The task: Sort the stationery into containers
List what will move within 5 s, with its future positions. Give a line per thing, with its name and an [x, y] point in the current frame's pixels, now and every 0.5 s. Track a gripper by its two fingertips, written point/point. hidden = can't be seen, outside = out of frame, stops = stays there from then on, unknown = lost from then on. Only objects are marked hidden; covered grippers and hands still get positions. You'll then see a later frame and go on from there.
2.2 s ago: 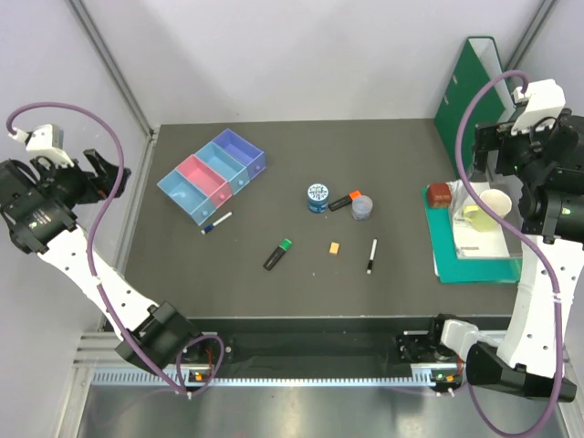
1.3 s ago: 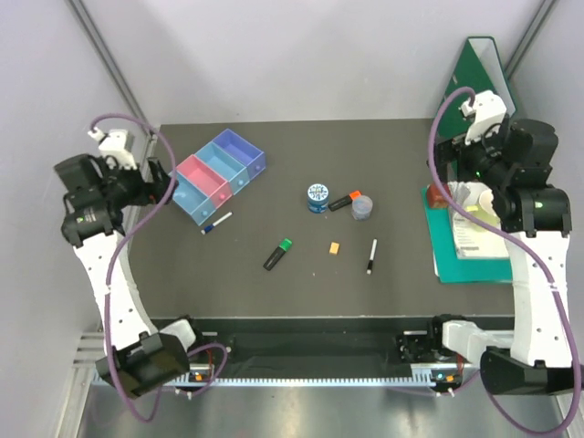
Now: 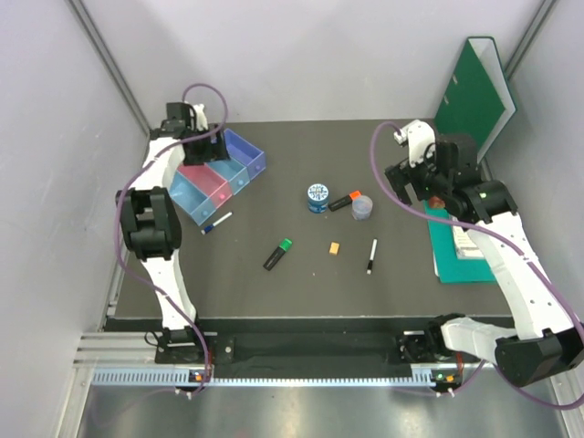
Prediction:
four-compartment organizer tray: [212, 176] [212, 176] [221, 175] [246, 170] [280, 165] [299, 166] [305, 173] [307, 182] [306, 181] [305, 178] [304, 175]
blue jar with patterned lid: [318, 198] [318, 198] [318, 198] [318, 198] [318, 198] [319, 200] [320, 208] [319, 217] stops
robot's left gripper: [204, 163]/[228, 159] [206, 169]/[230, 165] [214, 181]/[236, 180] [241, 170]/[262, 175] [282, 158]/[302, 168] [298, 163]/[317, 174] [299, 179]/[319, 187] [302, 188]/[323, 196] [298, 173]/[320, 180] [297, 165]/[318, 170] [302, 166]/[322, 163]
robot's right gripper: [398, 189]/[430, 168] [398, 189]/[430, 168] [397, 189]/[430, 169] [396, 192]/[429, 172] [396, 192]/[428, 172] [396, 192]/[428, 173] [395, 194]/[427, 175] [396, 197]/[429, 177] [396, 198]/[428, 179] [395, 200]/[426, 181] [394, 203]/[425, 184]

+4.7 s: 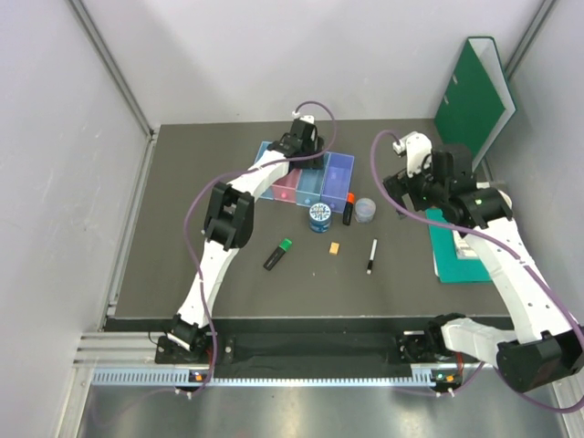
four-compartment organizer tray: [304, 177] [305, 174] [306, 172] [312, 174] [323, 187] [320, 190] [316, 190] stops
blue jar with patterned lid: [319, 217] [319, 217] [319, 217] [319, 217] [321, 226] stops
orange-capped highlighter: [349, 209] [351, 208] [352, 208] [352, 213] [363, 230] [369, 235] stops
small clear plastic tub: [364, 210] [365, 210] [366, 211] [370, 215] [380, 222] [384, 224] stops
robot's left gripper: [297, 165]/[319, 166] [304, 166]/[322, 160] [306, 161]/[322, 153] [314, 164]/[329, 156] [323, 179]/[339, 171] [324, 182]/[348, 175] [303, 186]/[327, 182] [316, 185]/[337, 181] [313, 188]/[336, 187] [312, 187]/[337, 192] [308, 167]/[334, 176]
robot's right gripper: [394, 201]/[426, 182] [394, 203]/[425, 184] [393, 205]/[423, 186] [393, 204]/[424, 186] [393, 204]/[424, 186] [389, 212]/[418, 193] [366, 202]/[393, 189] [353, 182]/[381, 173] [351, 184]/[379, 177] [351, 184]/[379, 178] [350, 189]/[378, 183]

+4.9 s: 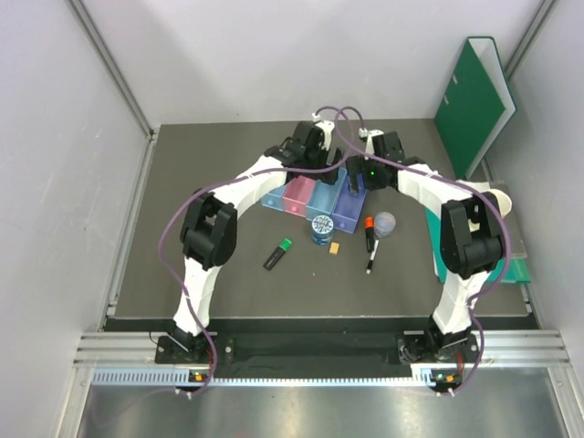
small clear plastic tub: [384, 224] [384, 224] [384, 224] [384, 224] [384, 224] [384, 224] [384, 224] [386, 224] [382, 210] [369, 179] [358, 163]
robot's left gripper: [309, 169]/[335, 178] [254, 157]/[281, 165] [252, 177]/[277, 189] [253, 184]/[278, 195] [250, 181]/[276, 193] [253, 167]/[279, 183] [260, 171]/[284, 190] [260, 170]/[284, 189] [259, 175]/[283, 194] [260, 179]/[284, 198] [261, 180]/[284, 199]
robot's right gripper: [350, 189]/[378, 183] [352, 187]/[380, 181] [354, 182]/[382, 175] [353, 166]/[379, 156] [357, 168]/[384, 158] [372, 207]/[397, 190] [373, 220]/[395, 204] [378, 224]/[392, 214] [381, 207]/[396, 196] [367, 168]/[381, 156] [353, 162]/[367, 152]

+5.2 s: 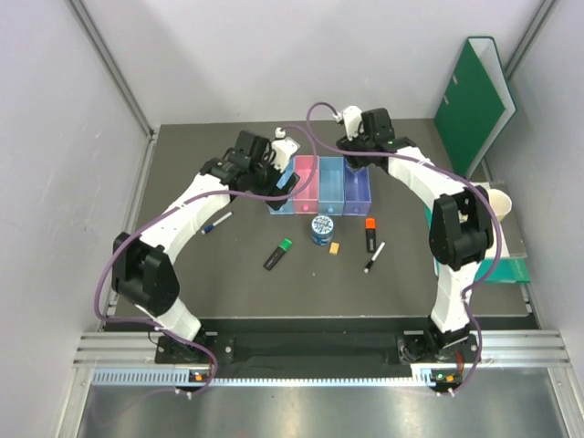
blue jar with patterned lid: [322, 229] [322, 229] [322, 229] [322, 229] [322, 229] [322, 229] [321, 228] [307, 206] [278, 180] [280, 171] [282, 169]
robot's left gripper: [263, 182]/[286, 201] [269, 184]/[291, 204] [296, 196]/[315, 217] [325, 217]/[340, 241] [319, 212]/[334, 237] [317, 218]/[330, 239] [320, 220]/[331, 237] [303, 197]/[317, 213] [267, 170]/[284, 183] [273, 163]/[289, 175] [274, 155]/[290, 167]
robot's right gripper: [349, 162]/[363, 152] [348, 170]/[361, 160] [349, 175]/[373, 159] [385, 159]/[416, 145] [395, 181]/[426, 167] [395, 183]/[426, 169] [386, 214]/[414, 202] [369, 228]/[394, 218] [358, 235]/[378, 226] [361, 238]/[372, 233] [361, 235]/[368, 232]

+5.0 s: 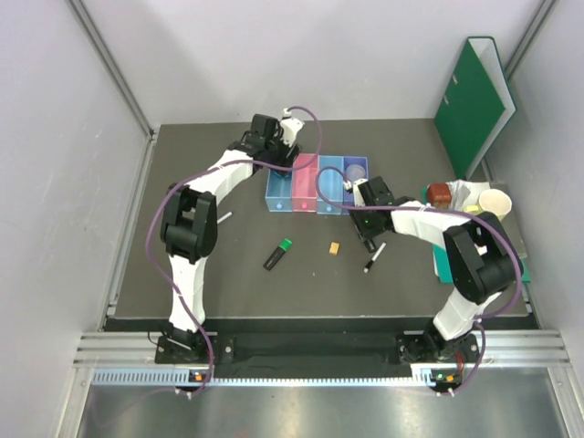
orange-capped highlighter: [364, 235] [363, 236] [363, 230] [345, 186] [332, 172] [329, 173] [329, 179] [330, 185] stops
green-capped highlighter: [277, 255] [277, 255] [277, 255] [277, 255] [277, 255] [278, 249] [281, 238] [285, 220] [304, 178] [324, 169] [330, 173]
robot's left gripper: [274, 155]/[290, 167] [271, 150]/[292, 167] [260, 157]/[283, 176] [262, 226]/[280, 248] [266, 236]/[283, 258] [272, 243]/[281, 254] [276, 241]/[282, 248] [284, 216]/[290, 223] [300, 172]/[307, 179] [322, 165]/[329, 170] [330, 169]/[337, 174]
robot's right gripper: [361, 235]/[368, 232] [361, 236]/[367, 232] [360, 230]/[367, 226] [344, 185]/[351, 181] [327, 170]/[333, 167] [325, 171]/[331, 168] [327, 180]/[334, 177] [322, 173]/[347, 162] [346, 192]/[373, 179] [359, 233]/[380, 216] [342, 255]/[357, 237]

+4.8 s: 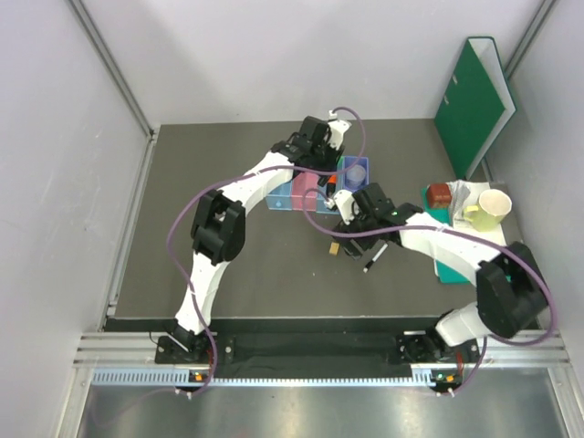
green-capped highlighter: [330, 172] [330, 175] [328, 180] hidden [326, 183] hidden hidden hidden [326, 183] stops
robot's left gripper: [328, 167]/[335, 172] [328, 173]/[335, 177] [325, 166]/[340, 175] [321, 160]/[343, 175] [282, 135]/[308, 155] [227, 217]/[247, 238] [211, 207]/[233, 226] [195, 175]/[223, 190] [189, 205]/[213, 223] [198, 223]/[217, 241] [205, 216]/[216, 229]
robot's right gripper: [348, 252]/[364, 233] [332, 250]/[346, 232] [329, 253]/[339, 238] [330, 248]/[333, 244] [333, 244]/[337, 239] [325, 213]/[329, 208] [308, 190]/[312, 185] [315, 197]/[319, 192] [315, 167]/[320, 162] [293, 160]/[298, 156] [281, 170]/[286, 166]

